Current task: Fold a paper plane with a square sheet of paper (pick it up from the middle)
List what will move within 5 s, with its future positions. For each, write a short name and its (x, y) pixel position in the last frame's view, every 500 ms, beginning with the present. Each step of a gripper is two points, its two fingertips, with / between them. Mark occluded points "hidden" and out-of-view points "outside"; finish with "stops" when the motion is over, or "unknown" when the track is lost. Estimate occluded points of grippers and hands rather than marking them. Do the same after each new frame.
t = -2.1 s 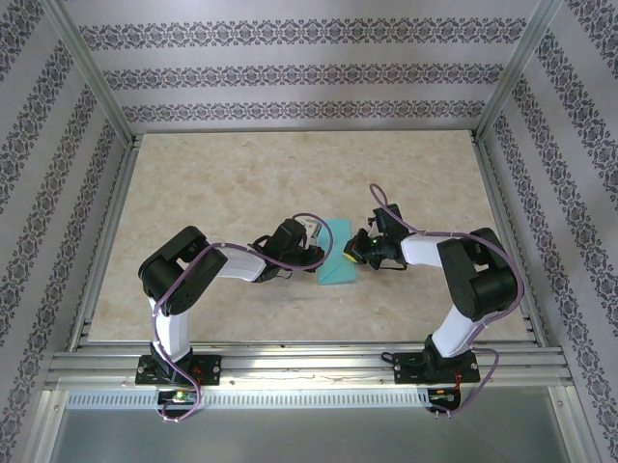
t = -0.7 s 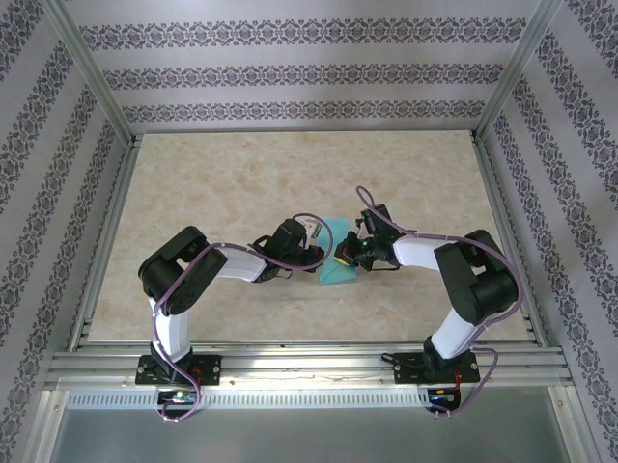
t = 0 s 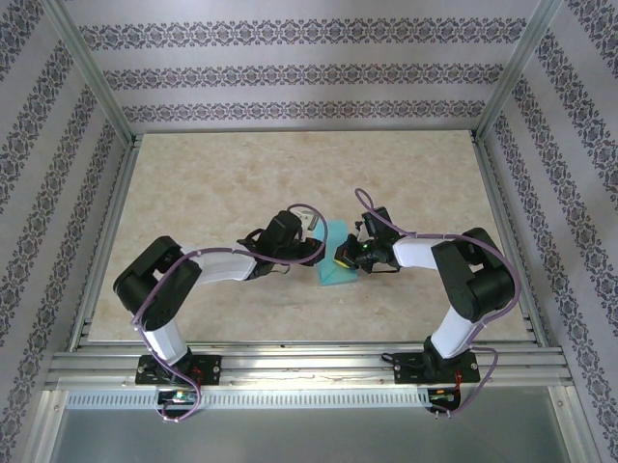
robot's left gripper: (320, 249)/(324, 249) (336, 261)/(337, 261) (337, 268)/(337, 268) (333, 272)/(333, 272) (330, 275)/(331, 275) (335, 277)/(335, 277) (330, 282)/(330, 282) (328, 284)/(328, 284) (333, 271)/(333, 271) (332, 274)/(333, 274) (329, 278)/(329, 278)

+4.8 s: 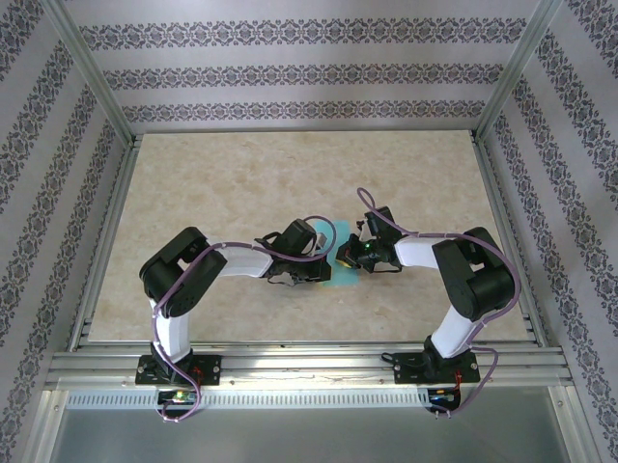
robot's left gripper: (329, 278)/(329, 278) (329, 278)/(329, 278) (329, 278)/(329, 278) (328, 278)/(329, 278) (327, 278)/(328, 278) (326, 278)/(327, 278) (339, 266)/(339, 266) (329, 276)/(329, 276) (316, 289)/(317, 289) (329, 257)/(329, 257) (324, 262)/(324, 262)
robot's right gripper: (337, 259)/(337, 259) (333, 259)/(333, 259) (335, 263)/(335, 263) (353, 245)/(353, 246) (342, 248)/(342, 248) (341, 255)/(341, 255) stops

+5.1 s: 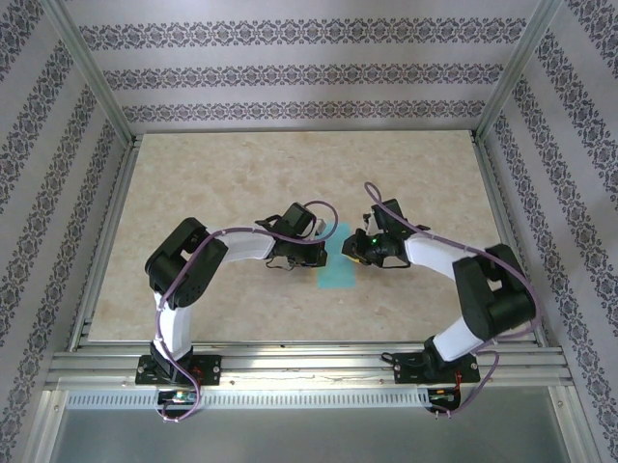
turquoise folded paper: (335, 256) (334, 257) (334, 257) (334, 257) (334, 257) (334, 256) (333, 256) (333, 255) (333, 253) (332, 252) (349, 234)
robot's left gripper: (324, 263)/(324, 263) (323, 264)/(324, 264) (324, 265)/(324, 265) (324, 265)/(324, 265) (324, 265)/(324, 265) (323, 266)/(324, 266) (323, 266)/(324, 265) (323, 266)/(324, 266) (323, 266)/(324, 266) (317, 259)/(320, 259) (293, 242)/(302, 243)
robot's right gripper: (343, 252)/(347, 255) (349, 276)/(354, 279) (347, 277)/(352, 280) (339, 260)/(345, 264) (343, 270)/(350, 274) (343, 273)/(351, 277) (340, 269)/(348, 274) (335, 252)/(345, 257) (339, 251)/(342, 254) (339, 246)/(339, 246) (348, 227)/(348, 227)

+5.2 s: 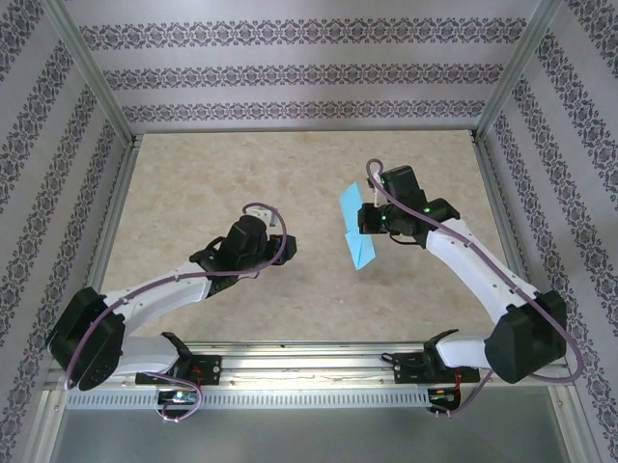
turquoise folded paper: (357, 226) (358, 241) (347, 255) (336, 257) (328, 258) stops
robot's left gripper: (281, 241)/(294, 242) (250, 235)/(267, 233) (240, 231)/(257, 228) (243, 232)/(261, 230) (292, 245)/(303, 242) (305, 253)/(315, 249) (309, 254)/(319, 250) stops
robot's right gripper: (361, 219)/(362, 219) (387, 224)/(387, 224) (337, 246)/(337, 245) (310, 251)/(323, 250) (337, 258)/(337, 258) stops

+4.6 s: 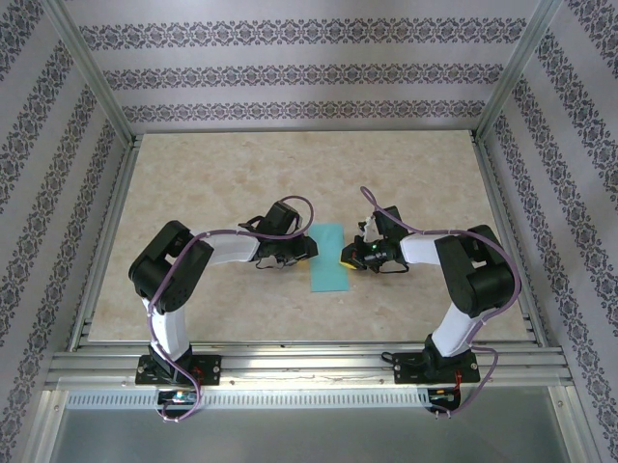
turquoise folded paper: (328, 258) (328, 258) (328, 258) (321, 258) (315, 259) (313, 259) (314, 257) (314, 257) (314, 257) (305, 258) (301, 261)
robot's left gripper: (308, 257)/(316, 254) (309, 256)/(317, 253) (312, 254)/(315, 253) (310, 253)/(310, 253) (299, 253)/(300, 252) (300, 251)/(300, 251) (301, 251)/(301, 251) (301, 251)/(301, 251) (300, 251)/(301, 251) (283, 243)/(292, 238) (297, 221)/(304, 218)
robot's right gripper: (340, 262)/(340, 262) (340, 262)/(340, 262) (340, 262)/(340, 262) (340, 259)/(343, 261) (307, 283)/(314, 273) (298, 297)/(303, 284) (305, 287)/(310, 279) (309, 285)/(311, 282) (309, 282)/(309, 282) (306, 278)/(306, 278) (303, 282)/(303, 281)

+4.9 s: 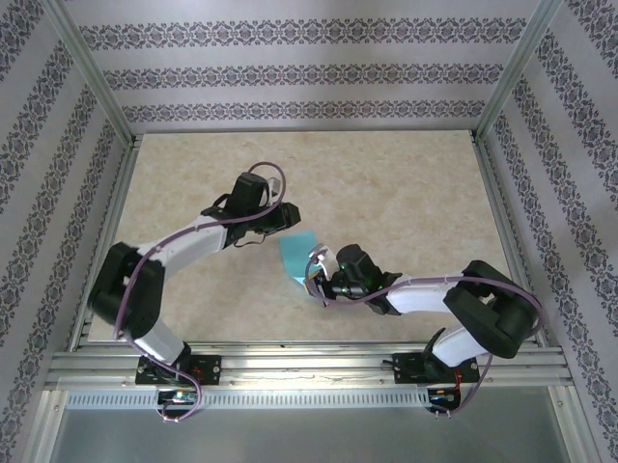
robot's left gripper: (291, 220)/(299, 217) (304, 235)/(309, 234) (303, 244)/(307, 243) stops

